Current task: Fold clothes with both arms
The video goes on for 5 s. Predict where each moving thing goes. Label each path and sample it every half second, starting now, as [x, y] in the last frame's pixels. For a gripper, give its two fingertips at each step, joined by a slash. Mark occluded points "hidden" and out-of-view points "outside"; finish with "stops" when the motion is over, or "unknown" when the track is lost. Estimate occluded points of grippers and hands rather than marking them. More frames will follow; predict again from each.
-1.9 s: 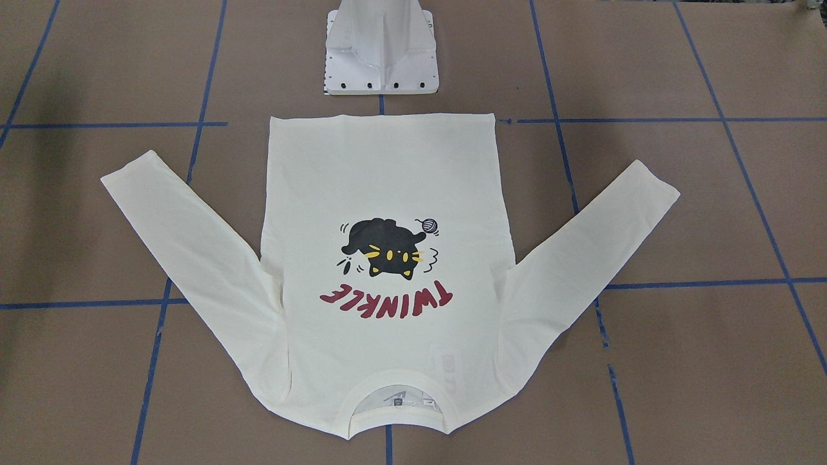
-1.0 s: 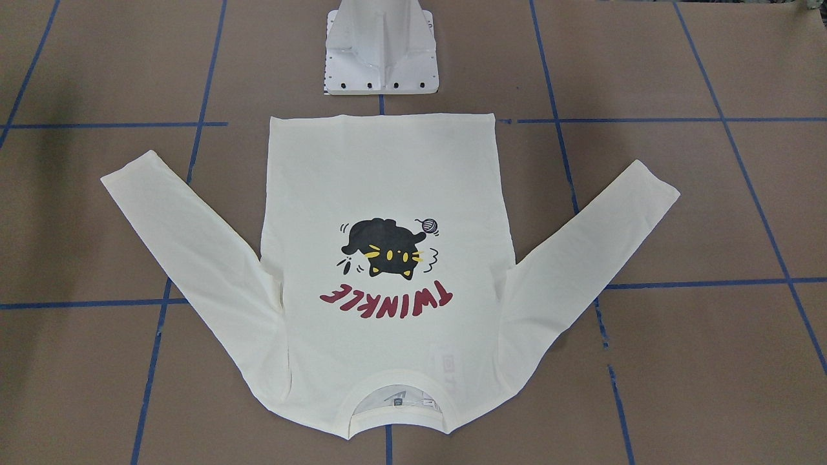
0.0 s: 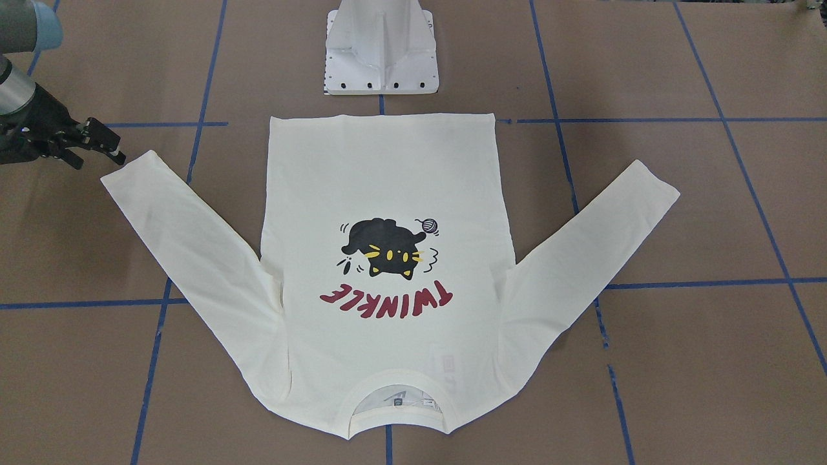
cream long-sleeve shirt: [390, 271] [390, 271] [391, 271] [392, 271] [392, 271] [399, 272] [410, 273] [419, 274] stops
robot's left gripper: outside outside outside outside outside outside outside outside outside/[793, 165] [763, 184]/[720, 182] [717, 192]/[682, 192]
robot's right gripper: [123, 164]/[84, 168] [127, 176]/[93, 174] [122, 181]/[95, 178] [120, 181]/[115, 180] [147, 174]/[147, 174] [249, 199]/[249, 198] [424, 218]/[423, 218] [525, 202]/[523, 201] [559, 199]/[520, 198] [509, 199]/[459, 197] [420, 194]/[375, 194]

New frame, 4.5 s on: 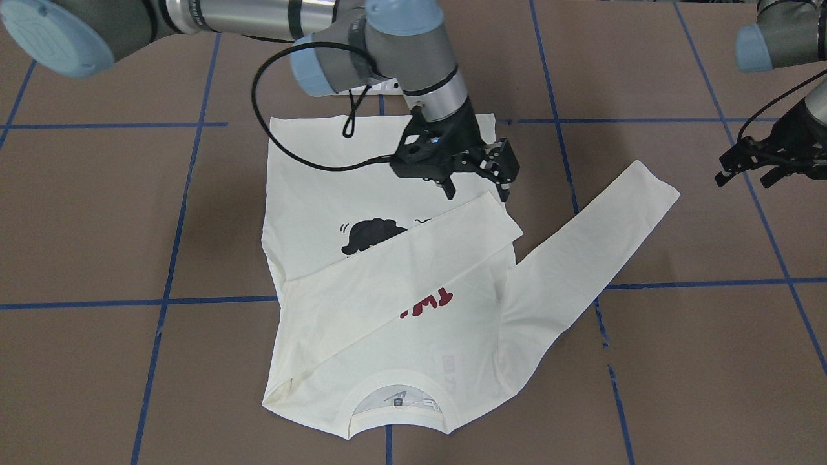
cream long-sleeve shirt: [419, 274] [419, 274] [419, 274] [418, 274] [418, 274] [417, 274] [405, 275] [399, 275] [396, 274] stops
robot's left gripper: [761, 185]/[718, 183] [715, 192]/[681, 192] [698, 195]/[669, 195] [686, 194]/[662, 194] [671, 196]/[665, 195] [634, 182]/[633, 181] [539, 201]/[538, 201] [354, 253]/[353, 253] [284, 260]/[282, 260] [263, 251]/[262, 251] [268, 248]/[257, 246]
robot's right gripper: [504, 199]/[455, 197] [418, 194]/[374, 194] [402, 193]/[359, 193] [401, 194]/[358, 193] [402, 193]/[359, 193] [393, 185]/[351, 186] [324, 175]/[285, 176] [242, 185]/[204, 185] [215, 189]/[178, 188] stops

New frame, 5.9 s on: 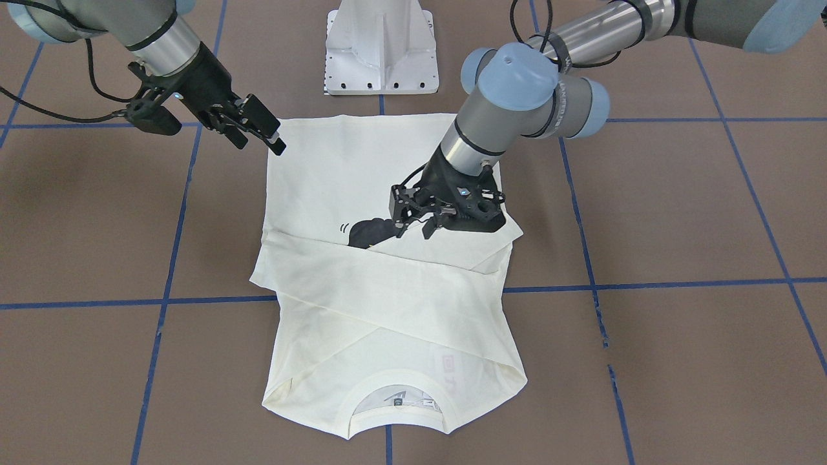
robot's left gripper: [423, 237]/[397, 235] [485, 203]/[460, 202] [495, 199]/[467, 198] [493, 198]/[464, 198] [492, 196]/[463, 195] [504, 181]/[472, 183] [506, 128]/[477, 135] [503, 125]/[477, 134] [499, 122]/[477, 130] [501, 119]/[482, 126] [498, 113]/[480, 120]
robot's right gripper: [282, 152]/[247, 147] [309, 141]/[274, 134] [303, 129]/[271, 120] [290, 128]/[264, 120] [277, 126]/[275, 125] [282, 120]/[281, 120] [277, 116]/[276, 116] stops

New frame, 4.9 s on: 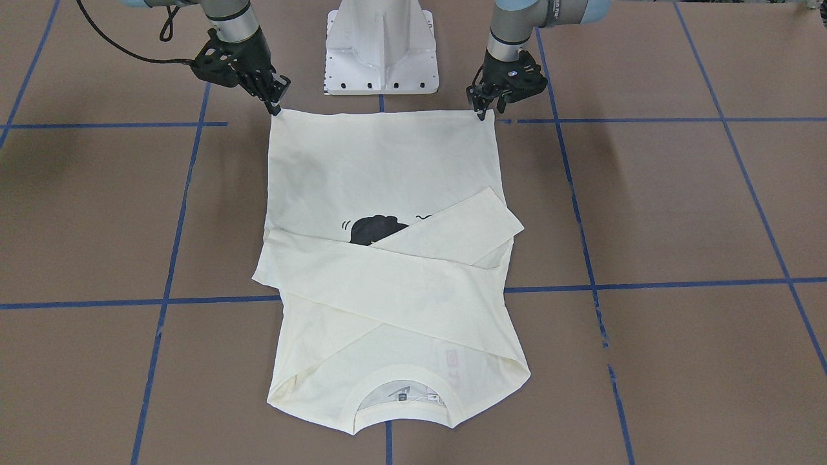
cream long-sleeve shirt: [392, 270] [392, 269] [393, 268] [390, 256] [387, 244] [387, 263] [389, 277] [390, 289] [392, 300] stops
robot's left gripper: [498, 114]/[480, 120] [496, 113]/[480, 119] [486, 112]/[486, 113] [485, 93]/[484, 93] [481, 84]/[481, 84] [491, 131]/[490, 131] [516, 207]/[516, 207] [533, 275]/[533, 275] [535, 312]/[535, 312] [536, 324]/[535, 324] [540, 323]/[527, 327]
robot's right gripper: [277, 115]/[277, 115] [278, 115]/[277, 114] [279, 114]/[278, 114] [275, 98]/[274, 98] [272, 86]/[271, 86] [266, 130]/[265, 130] [245, 237]/[244, 237] [247, 306]/[246, 305] [249, 331]/[248, 330] [247, 334]/[246, 333] [259, 337]/[247, 332]

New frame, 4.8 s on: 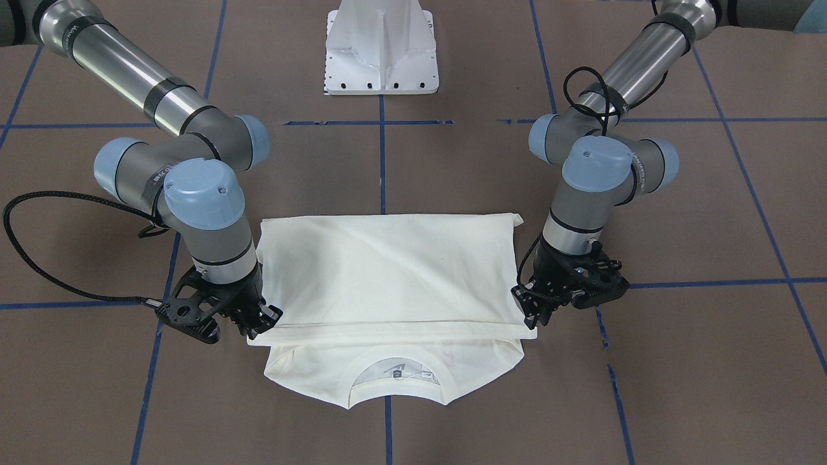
cream long-sleeve shirt: [392, 304] [392, 304] [392, 304] [392, 304] [392, 304] [392, 303] [380, 286] [339, 224] [327, 168] stops
robot's left gripper: [537, 325]/[533, 326] [537, 318]/[518, 322] [540, 303]/[520, 307] [540, 301]/[519, 304] [540, 300]/[520, 304] [545, 303]/[525, 307] [549, 304]/[529, 308] [545, 301]/[524, 304] [529, 286]/[508, 289] [505, 234]/[485, 236] [467, 180]/[450, 184]
robot's right gripper: [253, 335]/[249, 334] [269, 311]/[249, 303] [263, 235]/[243, 226] [272, 219]/[250, 208] [280, 230]/[258, 218] [274, 228]/[266, 224] [269, 209]/[269, 209] [284, 89]/[284, 89] [298, 47]/[290, 44] [301, 79]/[269, 68] [285, 120]/[256, 108]

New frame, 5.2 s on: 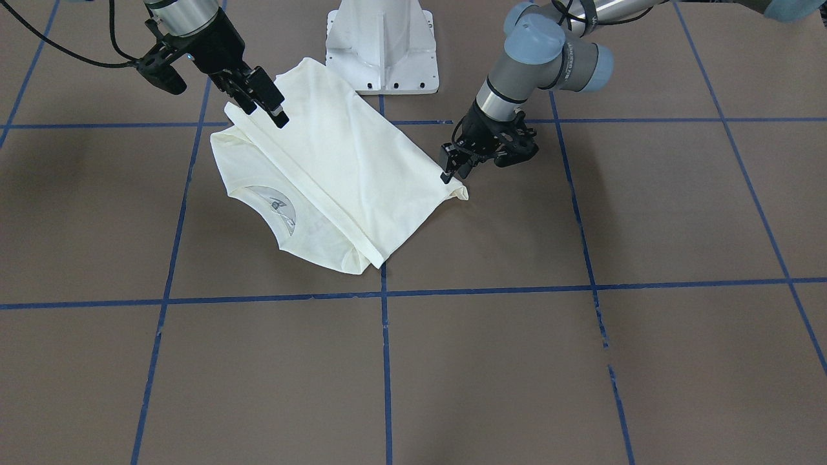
cream long-sleeve shirt: [327, 168] [343, 185] [360, 203] [375, 222] [386, 245] [396, 268] [404, 285] stops
robot's left gripper: [460, 178]/[443, 183] [457, 184]/[444, 188] [474, 214]/[472, 215] [479, 301]/[477, 302] [490, 370]/[488, 371] [516, 338]/[500, 343] [530, 315]/[514, 319] stops
robot's right gripper: [285, 125]/[255, 113] [286, 127]/[256, 115] [287, 127]/[257, 115] [299, 126]/[269, 116] [325, 131]/[296, 125] [358, 145]/[321, 141] [385, 160]/[342, 162] [392, 171]/[350, 175] [379, 177]/[339, 181] [331, 175]/[289, 180] [317, 167]/[273, 174]

